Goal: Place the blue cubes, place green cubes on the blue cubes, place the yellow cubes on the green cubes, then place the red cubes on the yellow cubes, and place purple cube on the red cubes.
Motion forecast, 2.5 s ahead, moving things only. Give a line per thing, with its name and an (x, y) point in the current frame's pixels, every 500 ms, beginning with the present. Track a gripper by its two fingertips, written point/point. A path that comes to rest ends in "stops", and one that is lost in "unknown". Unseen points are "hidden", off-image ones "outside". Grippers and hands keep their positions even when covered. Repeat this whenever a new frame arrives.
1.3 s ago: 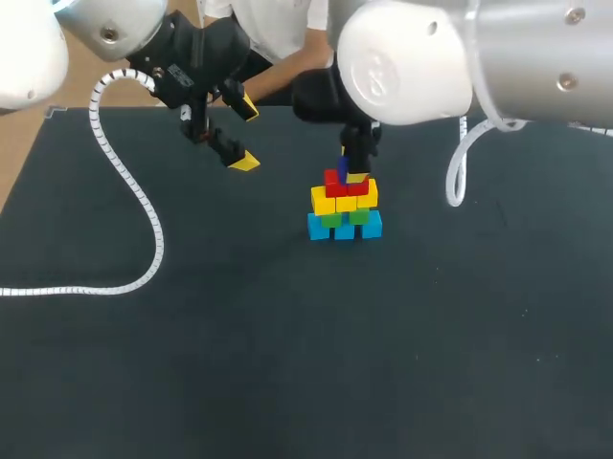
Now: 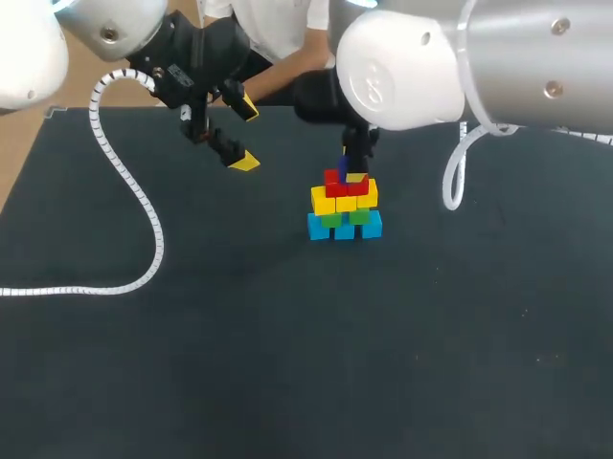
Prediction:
robot's right gripper: (354, 179)/(352, 164) (352, 177)/(350, 162) (352, 175)/(349, 161) (351, 175)/(348, 160) (349, 180)/(344, 144) (366, 164)/(359, 122)

